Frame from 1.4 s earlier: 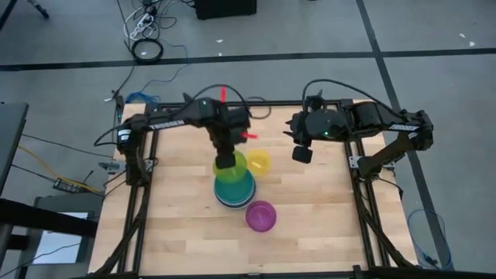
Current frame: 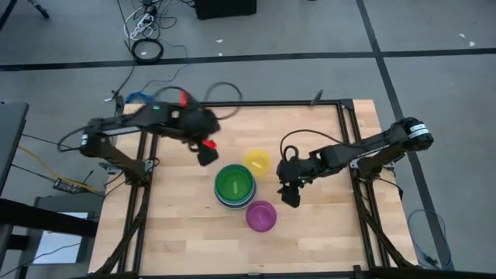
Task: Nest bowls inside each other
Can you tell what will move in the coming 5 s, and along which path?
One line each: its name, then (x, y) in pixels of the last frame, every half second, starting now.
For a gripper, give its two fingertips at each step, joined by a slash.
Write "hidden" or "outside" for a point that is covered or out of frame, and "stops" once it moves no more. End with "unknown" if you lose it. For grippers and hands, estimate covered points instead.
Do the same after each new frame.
purple translucent bowl: (261, 216) (264, 218) (266, 221) (265, 216) (249, 197) (238, 185) stops
robot's left gripper: (211, 135)/(215, 145) (196, 123)/(202, 133) (197, 125)/(202, 135) (197, 126)/(202, 136) (196, 124)/(203, 134) (195, 124)/(201, 134) (195, 124)/(201, 134) (194, 128)/(200, 138) stops
robot's right gripper: (279, 193)/(280, 184) (278, 206)/(281, 199) (272, 217)/(275, 211) (269, 212)/(269, 212) (246, 178)/(246, 178) (237, 173)/(237, 173) (234, 171)/(235, 163) (264, 164)/(265, 156) (267, 175)/(266, 167) (263, 178)/(263, 172) (264, 166)/(264, 166)

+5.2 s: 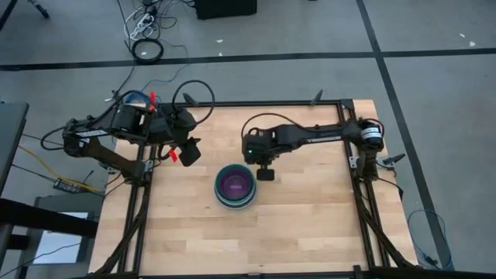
robot's left gripper: (194, 129)/(200, 139) (194, 127)/(200, 137) (193, 128)/(199, 138) (193, 128)/(199, 138) (193, 128)/(199, 138) (193, 128)/(199, 138) (193, 128)/(199, 138) (181, 116)/(187, 127) (156, 114)/(161, 124) (168, 124)/(172, 134) (195, 146)/(198, 157)
robot's right gripper: (258, 161)/(258, 161) (240, 182)/(240, 182) (241, 188)/(241, 188) (241, 196)/(241, 195) (244, 195)/(242, 188) (239, 194)/(238, 191) (234, 191)/(234, 191) (232, 175)/(232, 175) (276, 124)/(276, 124) (310, 133)/(310, 133) (294, 151)/(294, 151)

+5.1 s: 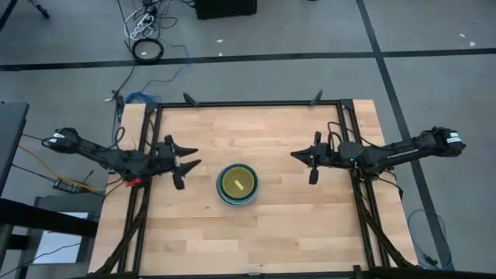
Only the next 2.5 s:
robot's right gripper: (292, 153)/(292, 153) (284, 153)/(284, 153) (276, 149)/(276, 149) (276, 153)/(276, 153) stops

